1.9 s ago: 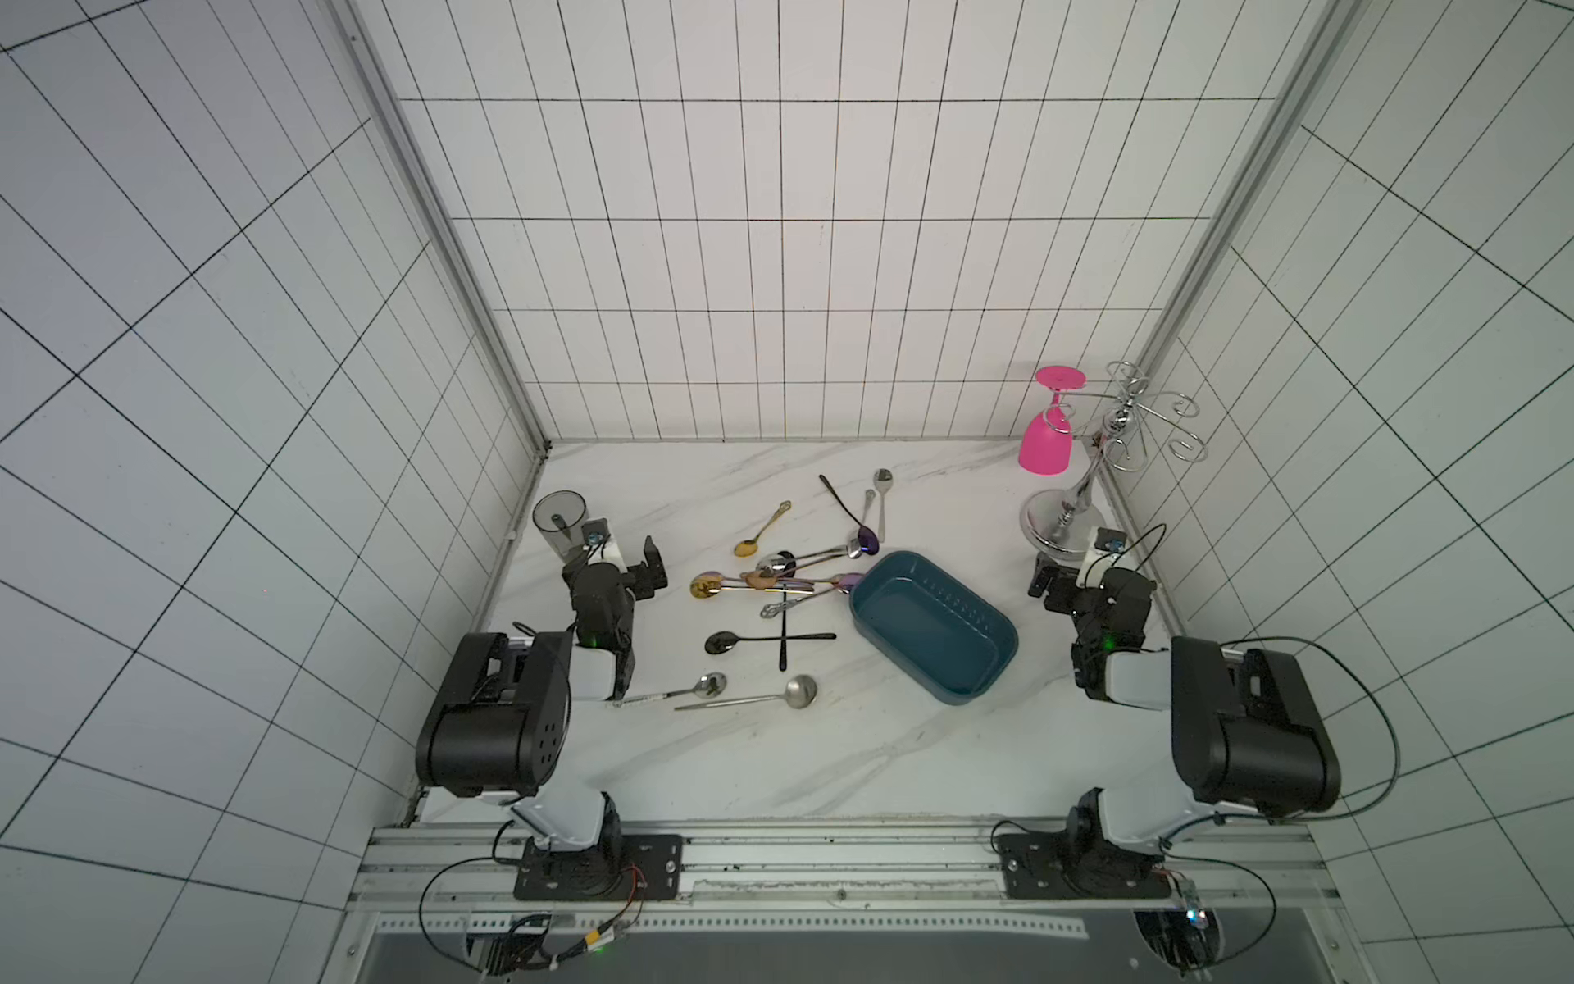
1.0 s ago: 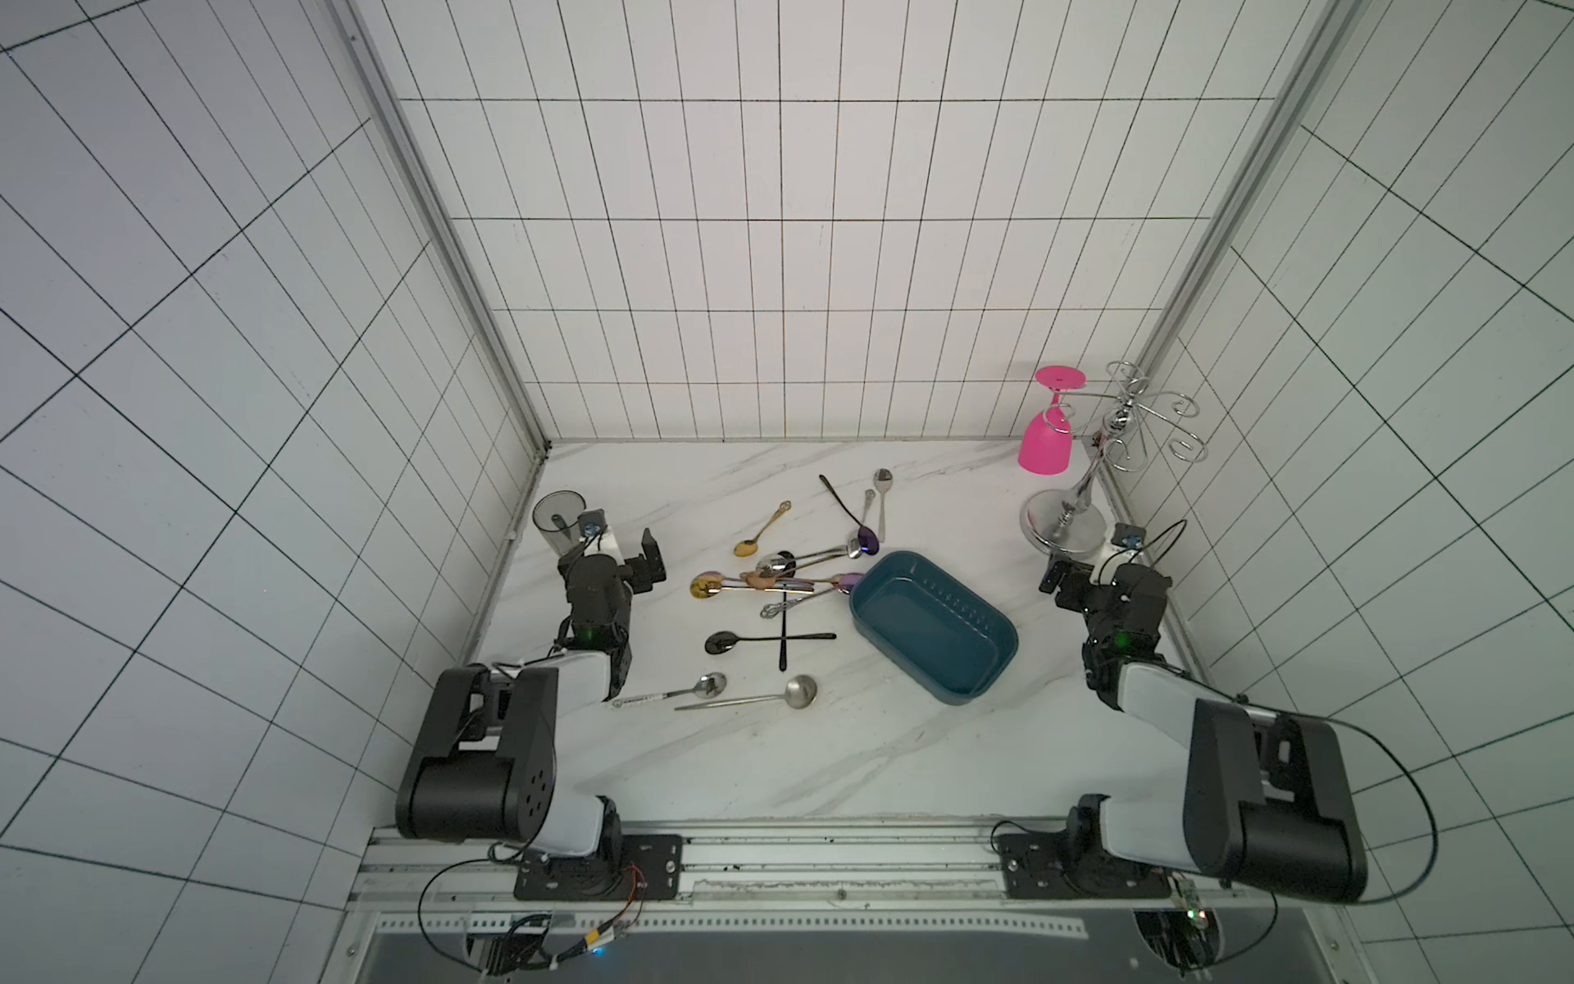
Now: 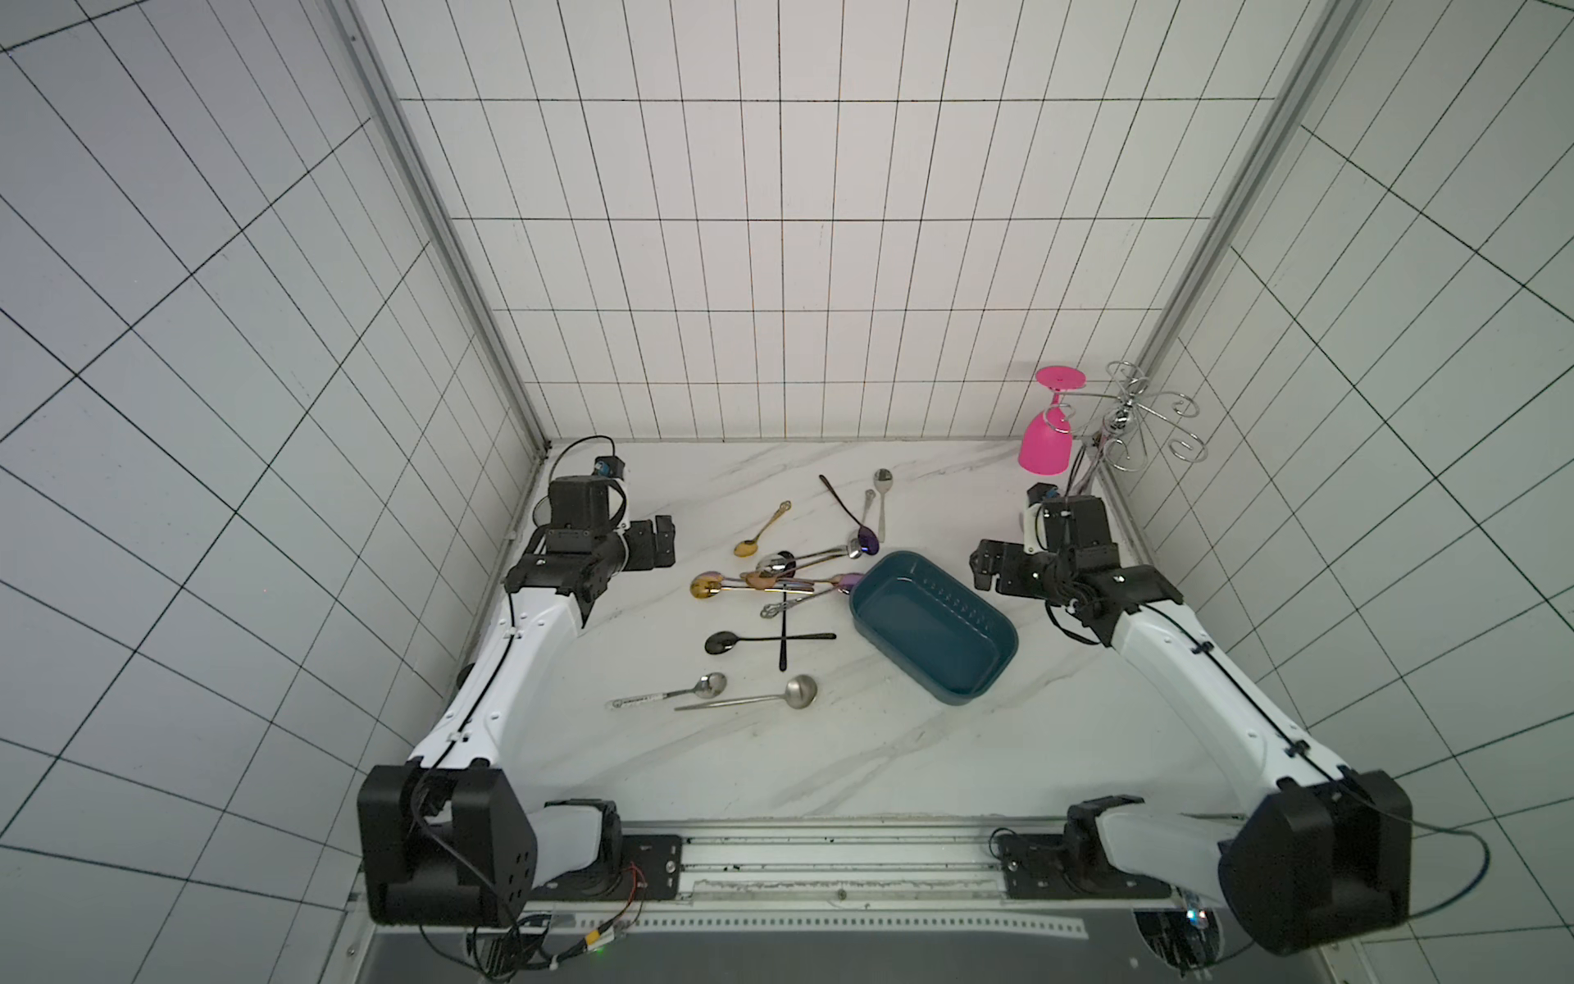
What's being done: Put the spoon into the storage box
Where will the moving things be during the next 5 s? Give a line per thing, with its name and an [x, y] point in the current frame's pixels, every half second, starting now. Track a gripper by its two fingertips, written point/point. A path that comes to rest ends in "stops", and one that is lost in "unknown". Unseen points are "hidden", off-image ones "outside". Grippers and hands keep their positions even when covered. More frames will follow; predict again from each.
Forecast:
teal storage box: [932, 625] [932, 625] [932, 625] [919, 621] [924, 622] [935, 595] [901, 587] [841, 582] [812, 571] [864, 600] [871, 604]
gold spoon with silver handle: [809, 595] [809, 595] [809, 595] [807, 591] [804, 586] [804, 585] [791, 588] [754, 599] [723, 599] stops
shiny silver spoon: [802, 561] [802, 561] [802, 561] [802, 561] [802, 561] [802, 561] [796, 561] [769, 556] [736, 552] stops
black spoon: [765, 640] [765, 640] [765, 640] [765, 640] [765, 640] [765, 640] [765, 640] [730, 641] [696, 644] stops
dark glossy spoon with black handle: [784, 610] [784, 610] [784, 610] [784, 610] [784, 610] [784, 610] [783, 609] [771, 603] [741, 596] stops
long gold spoon: [745, 585] [745, 585] [745, 585] [745, 585] [745, 585] [745, 585] [745, 585] [729, 585] [699, 587] stops
copper spoon: [767, 581] [767, 581] [767, 581] [767, 581] [767, 581] [767, 581] [764, 579] [744, 576] [714, 574] stops
robot's left gripper: [609, 533]/[671, 530] [613, 538]/[674, 535] [613, 538]/[673, 535] [611, 538]/[672, 535] [611, 538]/[672, 534] [611, 538]/[671, 534] [611, 538]/[672, 534] [611, 538]/[672, 534] [610, 537]/[671, 534] [618, 538]/[677, 535] [648, 548]/[704, 550]
robot's right gripper: [971, 560]/[1031, 568] [936, 602]/[980, 595] [937, 597]/[969, 590] [949, 600]/[961, 597] [963, 603]/[967, 602] [974, 576]/[979, 576] [965, 596]/[969, 596] [885, 576]/[889, 576] [839, 558]/[843, 558] [922, 587]/[927, 587] [906, 599]/[911, 600]

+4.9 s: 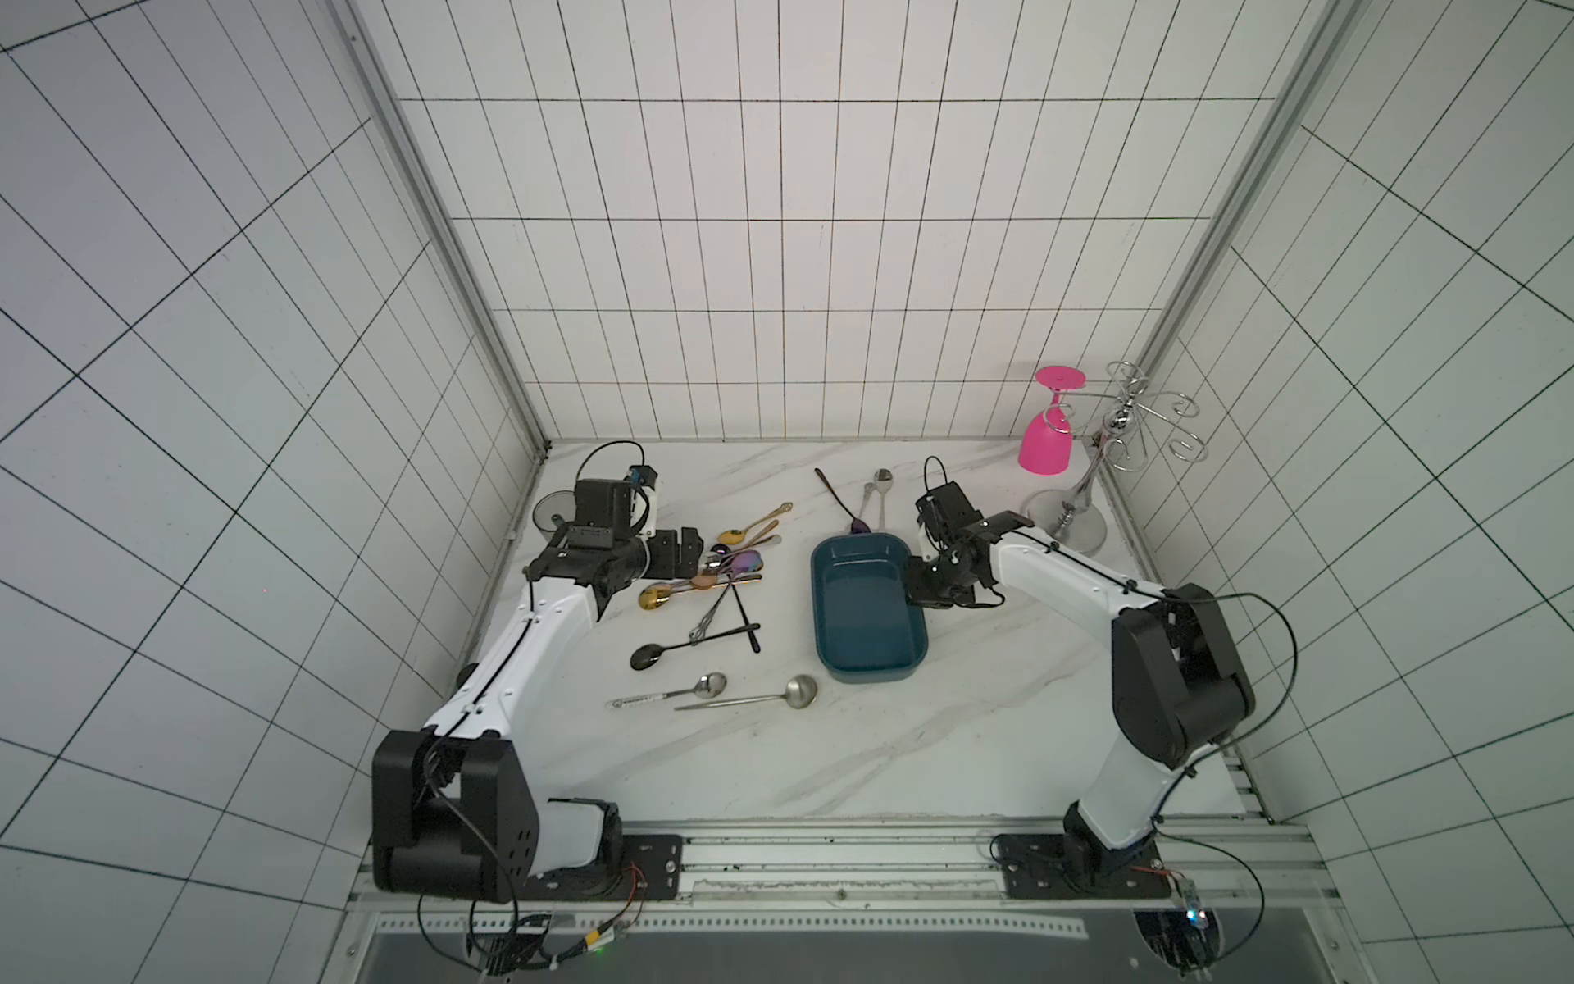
gold spoon with silver handle: [718, 598] [718, 598] [718, 598] [718, 598] [718, 598] [718, 598] [718, 598] [718, 598] [726, 585] [746, 553] [831, 564]
robot's left gripper: [642, 544]/[699, 545] [662, 579]/[714, 585] [690, 594]/[735, 603] [689, 600]/[733, 606] [690, 600]/[734, 605] [694, 601]/[734, 604] [705, 601]/[733, 603] [709, 601]/[726, 602] [718, 603]/[721, 603] [733, 570]/[735, 570] [840, 563]/[841, 563]
robot's right gripper: [910, 599]/[914, 600] [904, 599]/[909, 599] [935, 559]/[952, 561] [929, 586]/[949, 588] [914, 605]/[937, 607] [899, 597]/[924, 598] [958, 561]/[1004, 563] [985, 569]/[1041, 571] [994, 572]/[1052, 574] stops

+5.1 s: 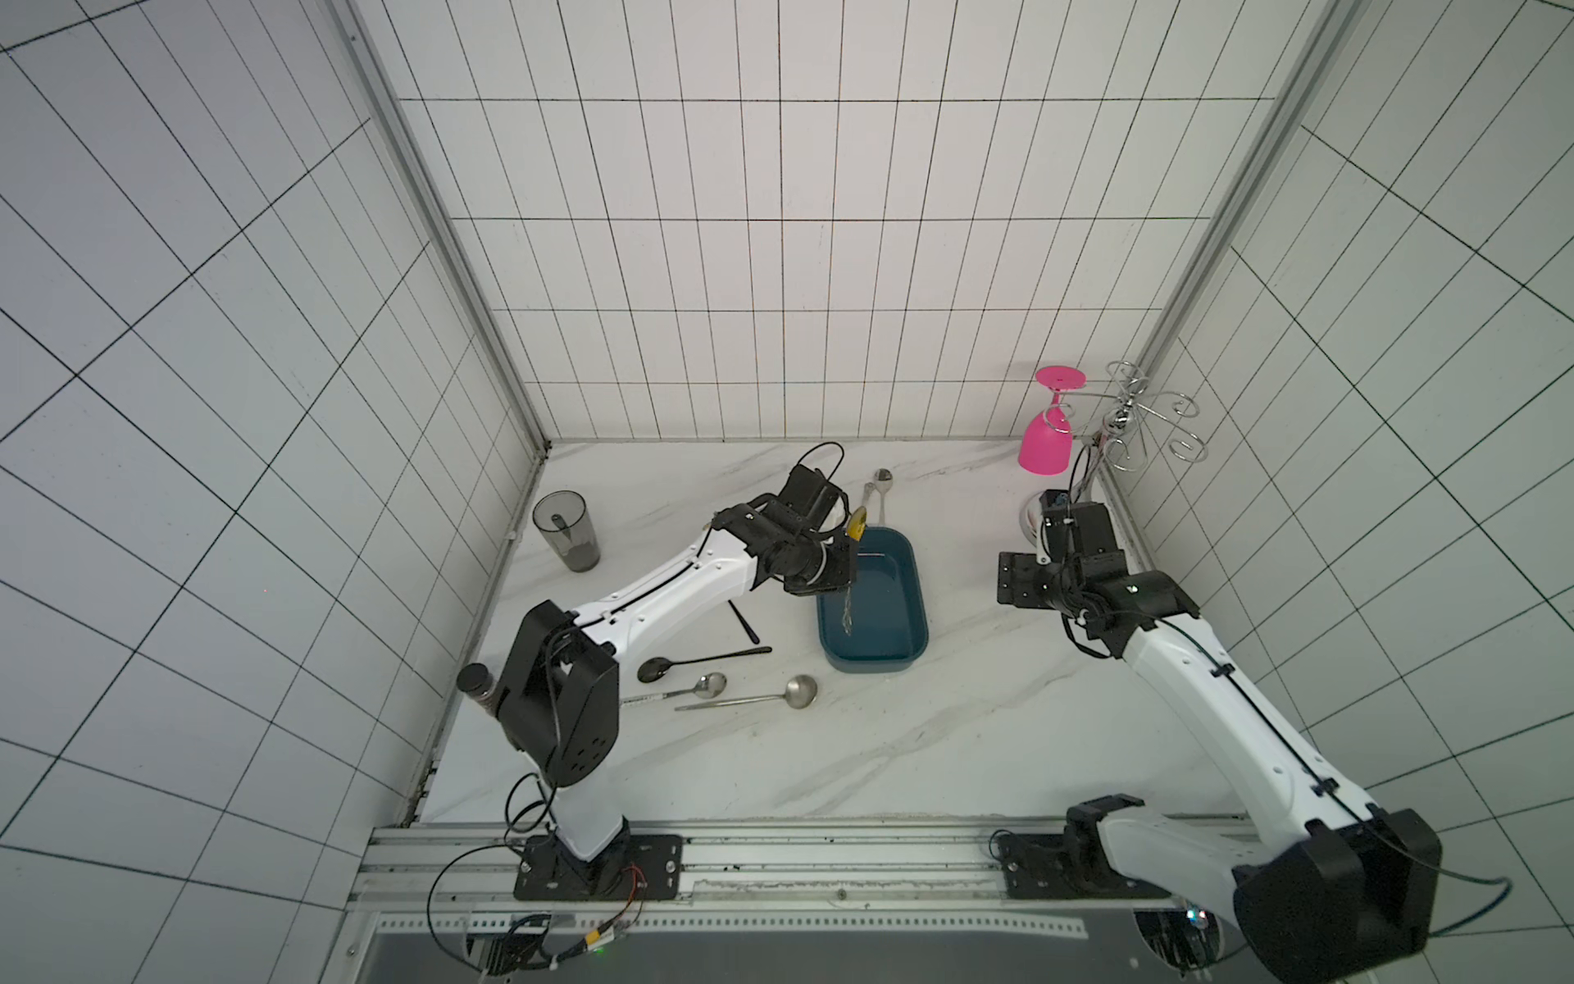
gold spoon with silver handle: [851, 568] [866, 588] [850, 598] stops
robot's left gripper: [852, 578]/[853, 578] [866, 596]/[867, 596] [850, 604]/[851, 603] [833, 609]/[847, 606] [814, 556]/[838, 551] [722, 520]/[763, 515] [647, 503]/[700, 494] [627, 501]/[687, 489] stops
robot's right gripper: [1001, 572]/[1060, 575] [1001, 574]/[1059, 577] [998, 576]/[1055, 579] [978, 586]/[1032, 588] [941, 552]/[989, 555] [897, 501]/[938, 505] [877, 491]/[910, 494] [874, 498]/[903, 500] [874, 507]/[898, 507] [903, 510]/[915, 511] [916, 515]/[921, 515]

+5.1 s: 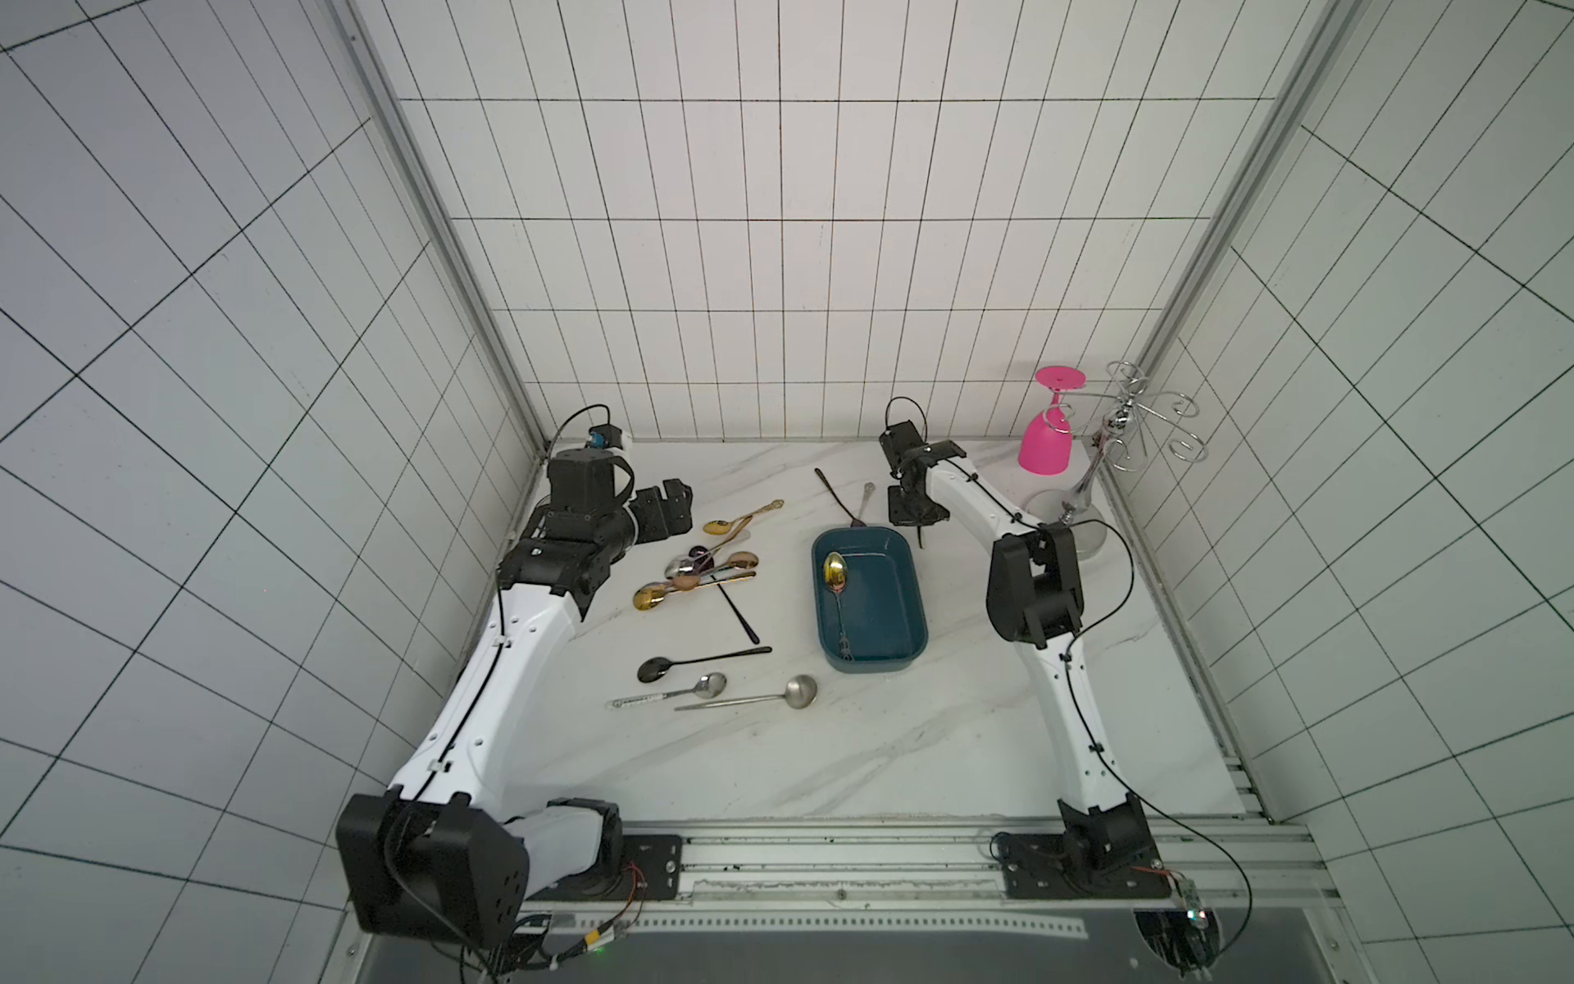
slim silver spoon: [915, 509] [930, 534] [931, 535] [932, 536] [929, 540] [931, 547] stops
robot's right gripper: [918, 519]/[923, 519] [929, 541]/[934, 541] [929, 531]/[944, 531] [920, 523]/[932, 523] [924, 528]/[926, 527] [935, 539]/[936, 539] [928, 539]/[942, 539] [925, 543]/[936, 543] [929, 543]/[932, 543] [942, 548]/[944, 548] [924, 542]/[926, 542]

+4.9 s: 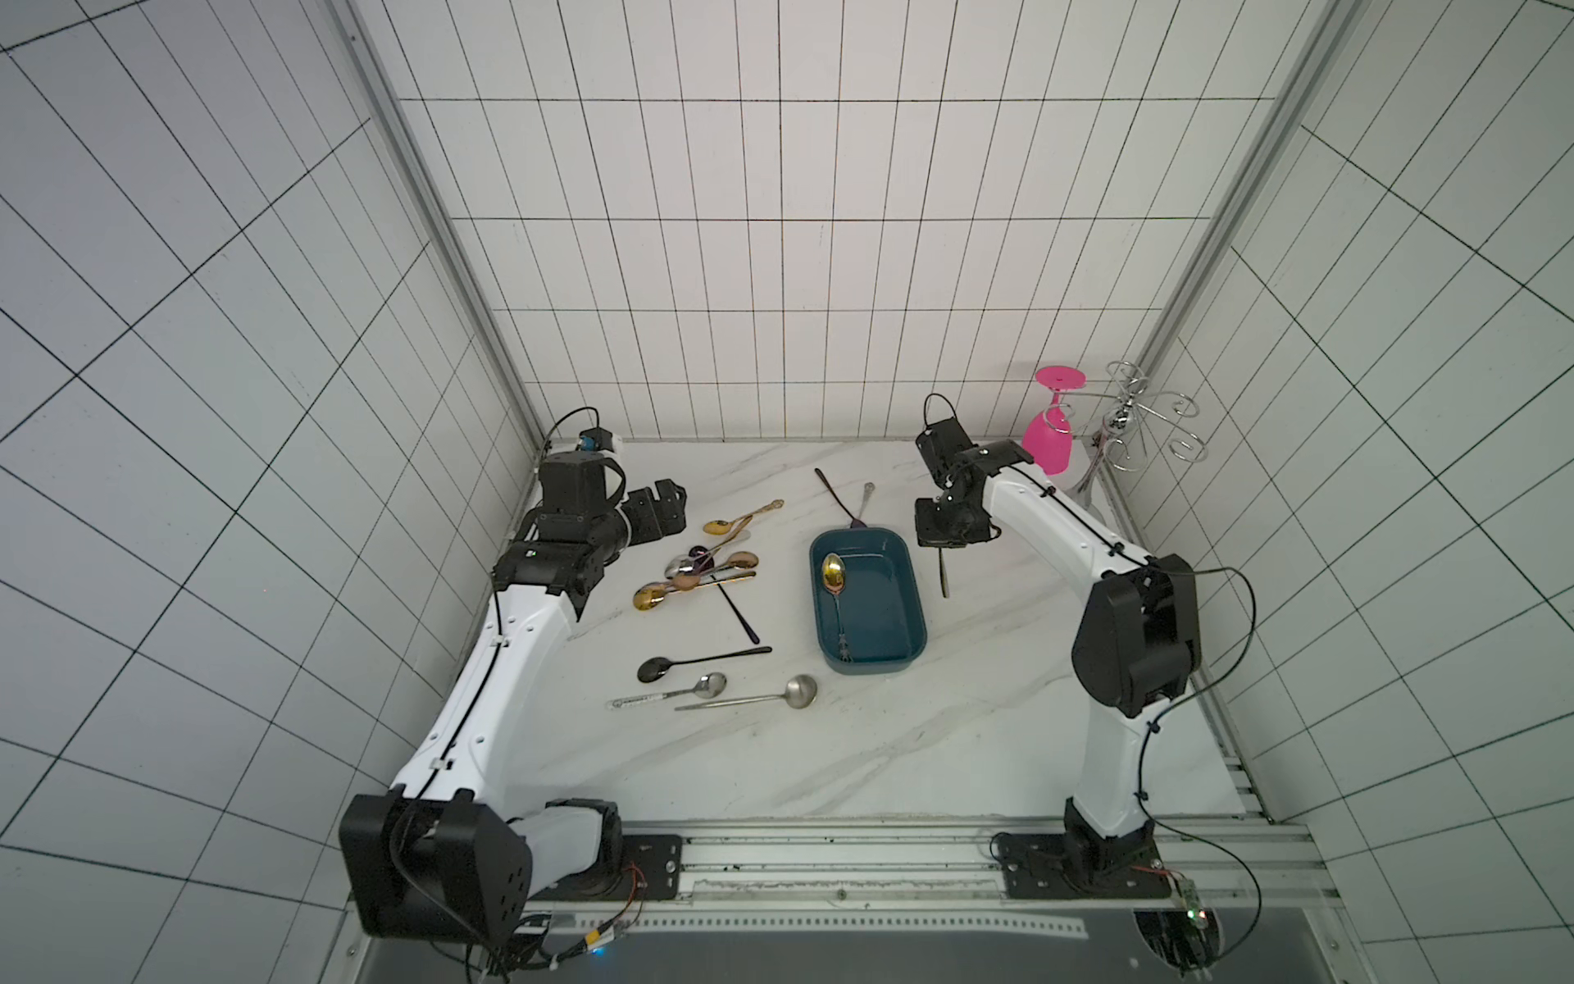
slim silver spoon: [940, 551] [905, 572] [870, 592] [856, 602] stops
robot's left gripper: [623, 507]/[681, 492] [623, 507]/[681, 493] [623, 507]/[681, 493] [623, 510]/[681, 495] [655, 553]/[706, 531] [676, 585]/[719, 559] [668, 571]/[702, 544] [676, 559]/[704, 549] [684, 533]/[709, 546] [697, 541]/[712, 556] [695, 550]/[706, 563]
robot's right gripper: [938, 542]/[940, 542] [875, 560]/[878, 560] [856, 583]/[858, 583] [851, 597]/[859, 597] [880, 545]/[898, 546] [963, 539]/[1005, 541] [991, 559]/[1045, 562] stops

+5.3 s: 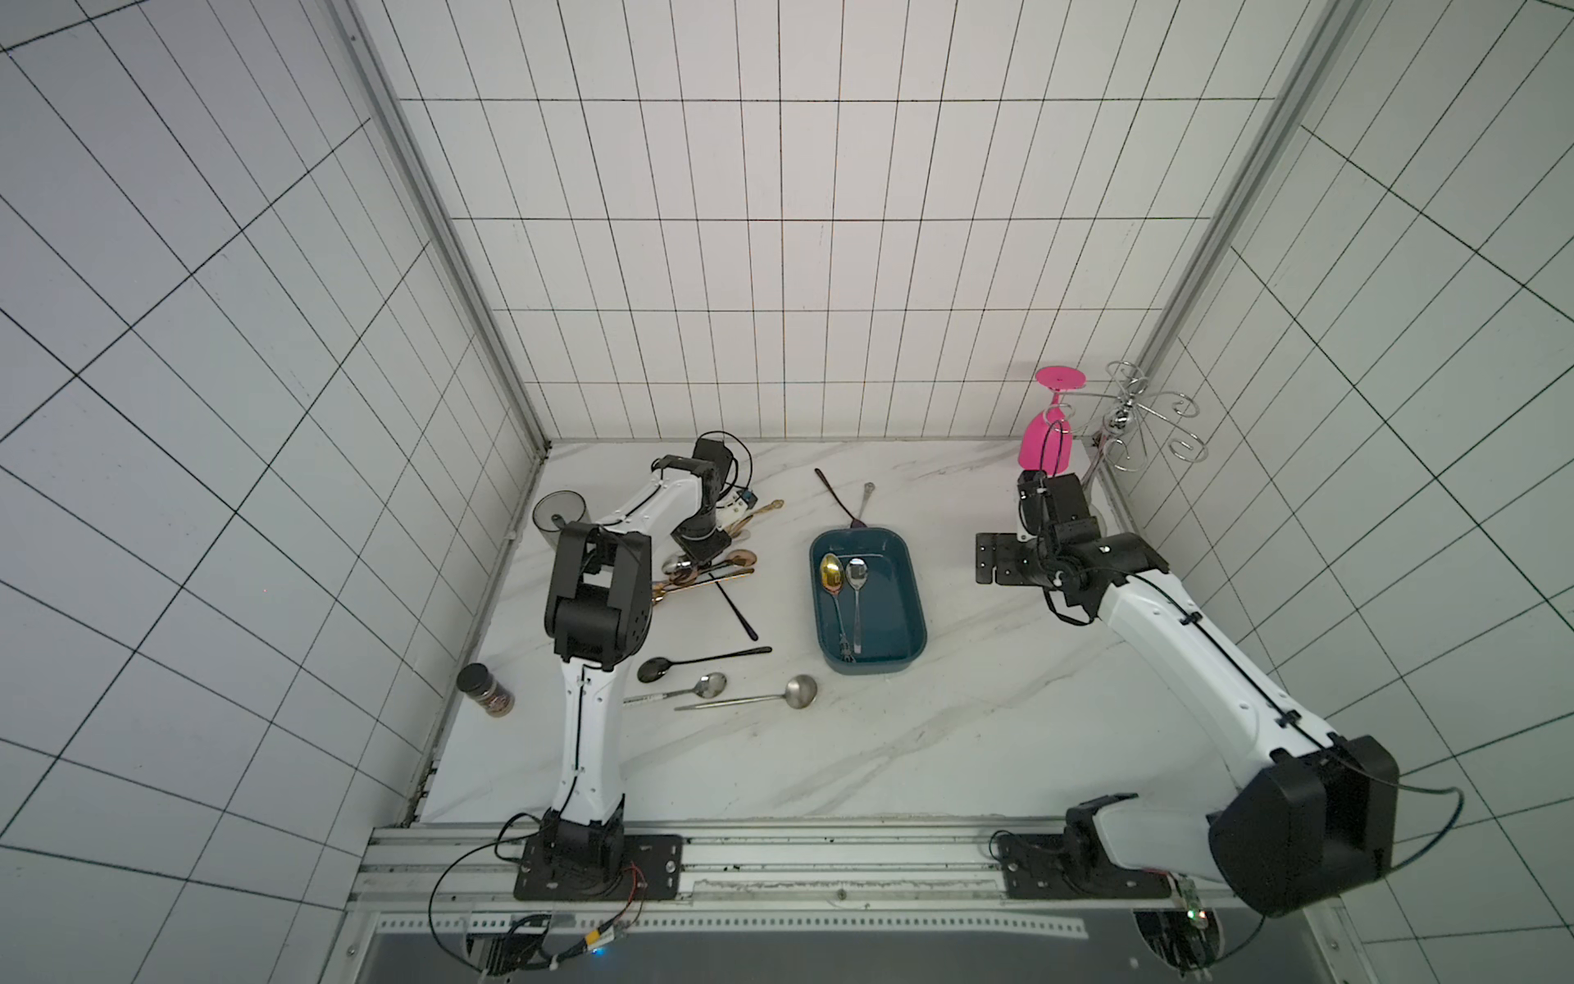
shiny silver spoon: [703, 553] [707, 547] [720, 543] [764, 549] [808, 555] [838, 581] [868, 603] stops
robot's left gripper: [694, 548]/[702, 558] [696, 559]/[697, 560] [703, 536]/[704, 537] [769, 517]/[769, 519] [823, 544]/[822, 545] [848, 578]/[847, 579] [871, 582]/[859, 593] [893, 548]/[866, 576] [848, 495]/[822, 549] [740, 450]/[775, 512] [618, 476]/[686, 485]
robot's right gripper: [982, 555]/[1049, 557] [982, 555]/[1049, 557] [982, 555]/[1049, 557] [988, 558]/[1056, 560] [1012, 562]/[1085, 569] [1028, 570]/[1104, 579] [1033, 575]/[1109, 585] [1013, 577]/[1085, 586] [945, 522]/[1005, 524] [877, 482]/[927, 478] [844, 493]/[883, 488]

